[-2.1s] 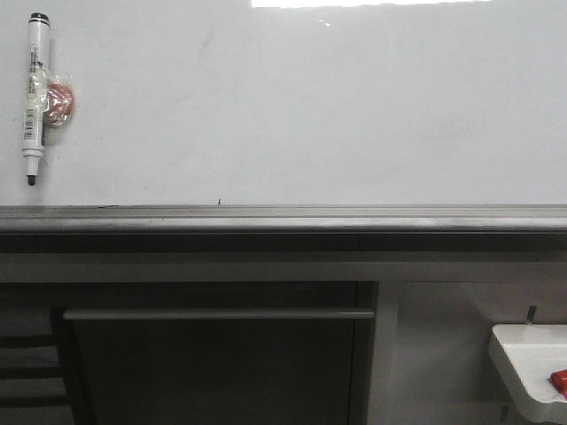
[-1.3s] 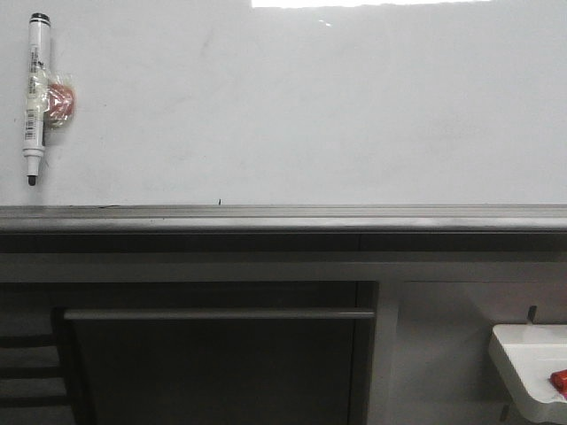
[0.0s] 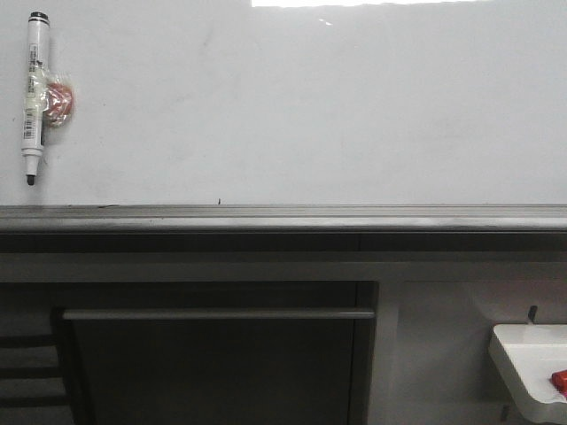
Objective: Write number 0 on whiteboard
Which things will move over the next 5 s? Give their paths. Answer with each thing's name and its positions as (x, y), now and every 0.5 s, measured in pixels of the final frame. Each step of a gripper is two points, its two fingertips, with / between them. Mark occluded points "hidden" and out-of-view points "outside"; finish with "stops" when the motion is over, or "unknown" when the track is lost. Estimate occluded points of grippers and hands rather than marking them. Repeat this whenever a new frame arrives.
white marker with taped red magnet: (37, 99) (37, 99) (37, 99) (37, 99) (37, 99) (37, 99) (40, 97) (51, 88) (88, 72) (125, 56) (161, 41)
left gripper: outside outside outside outside outside (57, 132)/(29, 96) (72, 158)/(56, 129) (58, 149)/(53, 128) (83, 143)/(72, 110) (108, 136)/(91, 92) (133, 130)/(110, 74)

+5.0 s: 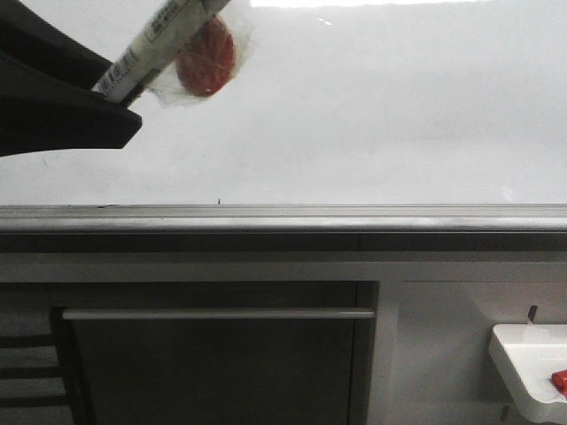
white marker with taped red magnet: (161, 41) (160, 41) (169, 40) (210, 27) (211, 34) (189, 70) (183, 81) (185, 72) (180, 42) (208, 65) (185, 84)
left gripper: (133, 130)/(110, 74) (132, 132)/(109, 74) (134, 142)/(109, 71) outside outside outside outside outside outside outside outside
right gripper: outside (190, 18)/(258, 15) (206, 19)/(246, 18) (244, 12)/(276, 10) outside (198, 59)/(222, 59) (187, 71)/(213, 70) (188, 63)/(213, 63) (183, 33)/(208, 33) (213, 52)/(237, 51) (186, 71)/(213, 70)

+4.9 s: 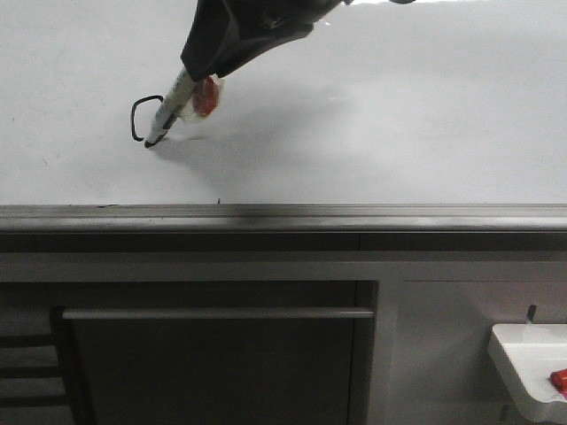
white marker with taped red magnet: (187, 84) (175, 83) (193, 75) (191, 95) (154, 79) (144, 76) (128, 51) (6, 50) (56, 96) stops
left gripper: outside outside outside (39, 104)/(2, 31) (139, 168)/(92, 97) (156, 161)/(122, 122) (145, 136)/(115, 110) (33, 111)/(14, 64) (80, 149)/(88, 77) (80, 150)/(89, 76) (94, 142)/(91, 72)
right gripper: (189, 71)/(215, 70) (175, 72)/(203, 70) (196, 61)/(222, 60) (195, 80)/(227, 76) (161, 58)/(197, 56) (152, 52)/(190, 51) (122, 5)/(219, 0) outside outside outside outside

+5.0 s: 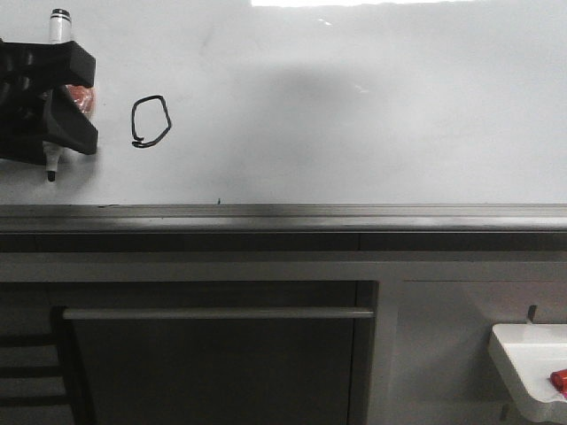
left gripper: (94, 142)/(91, 72) (67, 79)/(43, 5) outside outside outside outside outside outside outside outside outside

